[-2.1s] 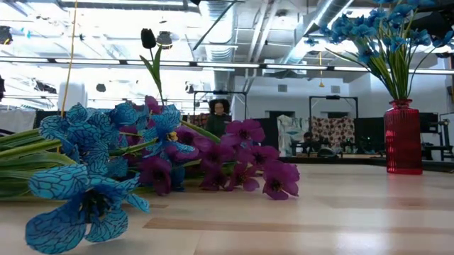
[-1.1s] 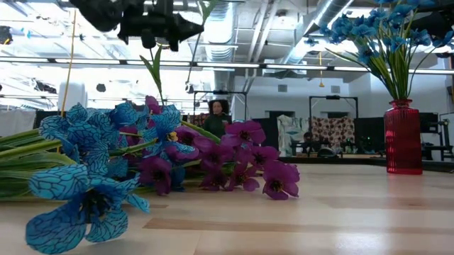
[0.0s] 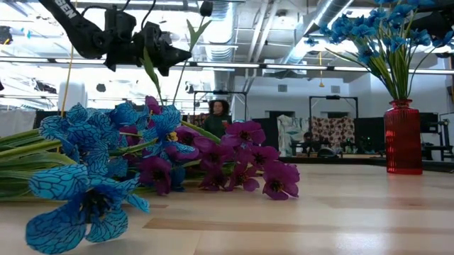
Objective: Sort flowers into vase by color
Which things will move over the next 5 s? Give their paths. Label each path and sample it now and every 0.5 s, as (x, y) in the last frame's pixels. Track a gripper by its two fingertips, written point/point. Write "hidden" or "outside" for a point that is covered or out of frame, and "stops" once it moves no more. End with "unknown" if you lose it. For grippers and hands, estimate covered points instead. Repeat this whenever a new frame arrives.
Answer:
black tulip: (190, 53) (191, 58) (190, 70) (187, 81) (179, 90) stops
robot's left gripper: (191, 54)/(191, 54) (190, 63)/(190, 63) (189, 77)/(189, 77) (188, 82)/(188, 81) (185, 73)/(186, 70) (179, 51)/(180, 48) (174, 57)/(178, 54) (173, 40)/(179, 35) (182, 3)/outside (183, 4)/outside outside
robot's right gripper: (415, 10)/(404, 28) (415, 10)/(404, 28) (415, 10)/(404, 28) (415, 10)/(404, 28) (415, 10)/(404, 28) (414, 8)/(404, 26) (414, 8)/(404, 26) (414, 8)/(404, 26) (413, 2)/(402, 21) outside/(387, 15) outside

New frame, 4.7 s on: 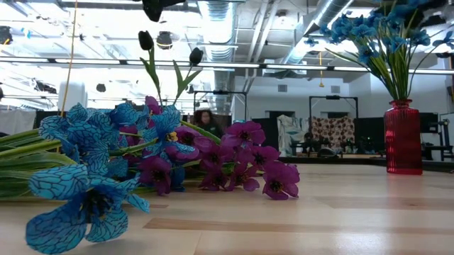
robot's right gripper: outside/(374, 15) outside outside outside outside outside (247, 52)/(245, 55) (230, 111)/(232, 107) (229, 127)/(231, 122) (231, 161)/(233, 152) (233, 165)/(233, 158)

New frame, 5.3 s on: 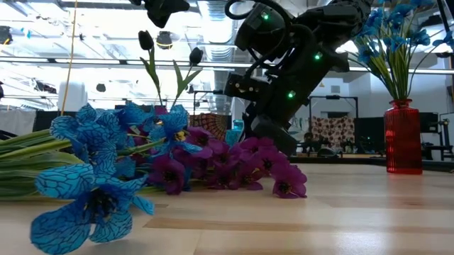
black tulip: hidden hidden (163, 110) (181, 72) (199, 34) (214, 1) (217, 0) (217, 0) (217, 0) (217, 0) hidden
robot's left gripper: (188, 7)/outside (188, 7)/outside outside outside outside outside outside outside outside outside outside
robot's right gripper: (233, 164)/(233, 160) (234, 158)/(234, 156) (234, 136)/(234, 135) (227, 82)/(227, 82) (216, 20)/(216, 21) outside outside outside outside outside outside/(216, 3)

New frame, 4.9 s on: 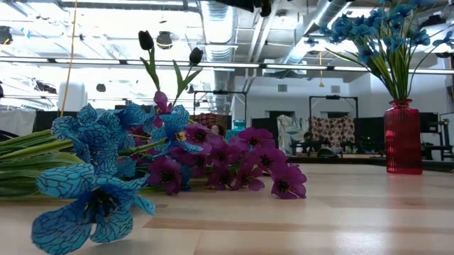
black tulip: hidden (177, 1) (175, 34) (169, 44) (167, 51) (166, 64) (165, 78) (164, 86) stops
robot's left gripper: outside (180, 2)/(180, 2) (178, 41)/(178, 41) (172, 50)/(172, 50) (170, 57)/(170, 57) (166, 67)/(166, 67) (163, 68)/(168, 68) (165, 65)/(172, 64) (160, 64)/(165, 63) (154, 63)/(157, 63) (168, 45)/(163, 39)
robot's right gripper: outside outside/(216, 7) (209, 2)/(216, 9) (209, 3)/(216, 10) (209, 7)/(217, 14) (209, 8)/(217, 14) (209, 8)/(217, 14) (209, 8)/(217, 14) (210, 9)/(217, 15) (210, 12)/(217, 18) (209, 8)/(216, 15)

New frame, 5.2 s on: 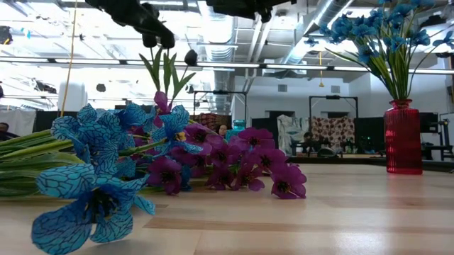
purple flower bunch: (147, 133) (147, 133) (147, 133) (147, 133) (147, 133) (147, 133) (148, 133) (149, 133) (146, 109) (139, 63) (140, 28)
purple flower bunch: (210, 164) (210, 164) (210, 164) (210, 164) (210, 164) (210, 164) (211, 163) (214, 163) (216, 162) (214, 151) (211, 145)
blue flower bunch: (92, 169) (92, 169) (92, 169) (92, 169) (92, 169) (92, 169) (94, 169) (101, 168) (107, 168) stops
robot's left gripper: (173, 39)/(165, 34) (163, 91)/(147, 92) (153, 144)/(133, 151) (159, 157)/(139, 164) (163, 161)/(142, 169) (161, 166)/(139, 172) (146, 171)/(142, 172) (143, 163)/(143, 163) (124, 129)/(123, 129) (122, 87)/(122, 87) (120, 47)/(120, 47)
robot's right gripper: (209, 2)/(216, 10) outside outside outside/(217, 0) outside outside outside outside outside outside outside

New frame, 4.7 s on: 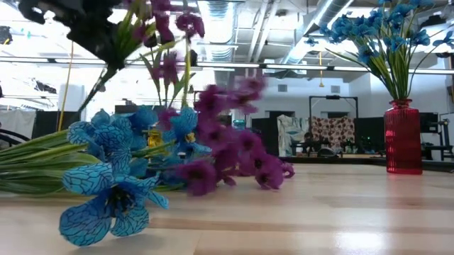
purple flower bunch: (136, 45) (142, 18) (197, 5) (222, 7) (224, 26) (224, 39) (223, 48) (224, 57) (226, 65) (228, 74) (225, 79)
robot's left gripper: (119, 67)/(119, 67) (140, 29)/(140, 29) (204, 1)/(204, 1) (232, 7)/(232, 7) (231, 39)/(231, 39) (230, 50)/(230, 50) (228, 56)/(228, 55) (227, 60)/(228, 59) (227, 61)/(233, 59) (229, 68)/(239, 65) (220, 82)/(228, 83)

